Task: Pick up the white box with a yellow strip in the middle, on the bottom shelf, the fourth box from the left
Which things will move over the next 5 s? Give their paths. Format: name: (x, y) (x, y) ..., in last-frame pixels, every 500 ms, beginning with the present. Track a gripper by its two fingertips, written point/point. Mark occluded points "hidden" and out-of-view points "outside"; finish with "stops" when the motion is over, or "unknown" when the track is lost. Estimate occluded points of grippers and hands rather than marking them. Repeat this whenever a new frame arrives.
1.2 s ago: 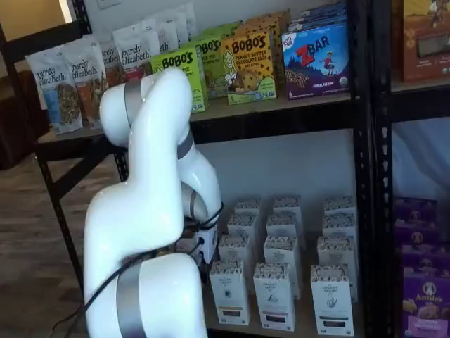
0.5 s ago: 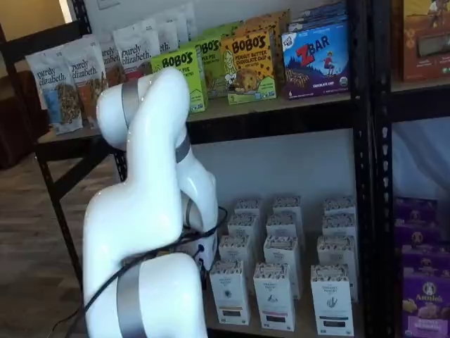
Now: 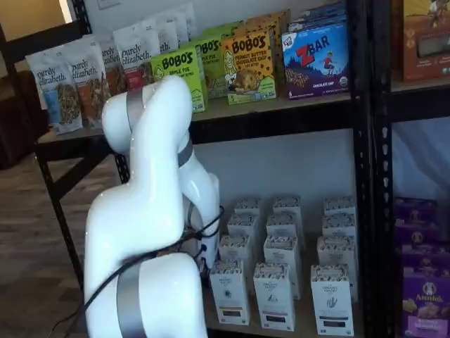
gripper: (206, 279)/(213, 256) (209, 274)/(216, 251) (215, 271)/(222, 248) (220, 273)/(226, 252) (223, 276)/(228, 255) (224, 278)/(230, 258) (226, 281)/(232, 260) (227, 281)/(232, 264) (227, 281)/(231, 265) stops

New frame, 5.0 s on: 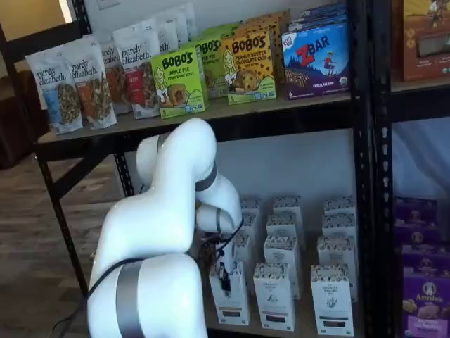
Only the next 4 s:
white box with yellow strip: (230, 292) (228, 293) (225, 296) (219, 300) (213, 304) (207, 300) (202, 289) (201, 274) (201, 260)
gripper: (227, 280)/(230, 268) (226, 280)/(229, 269) (223, 282)/(226, 270) (215, 286)/(219, 274) (209, 289)/(213, 277) (202, 286)/(207, 272) (196, 270)/(201, 256) (194, 253)/(200, 239) (194, 242)/(200, 228)

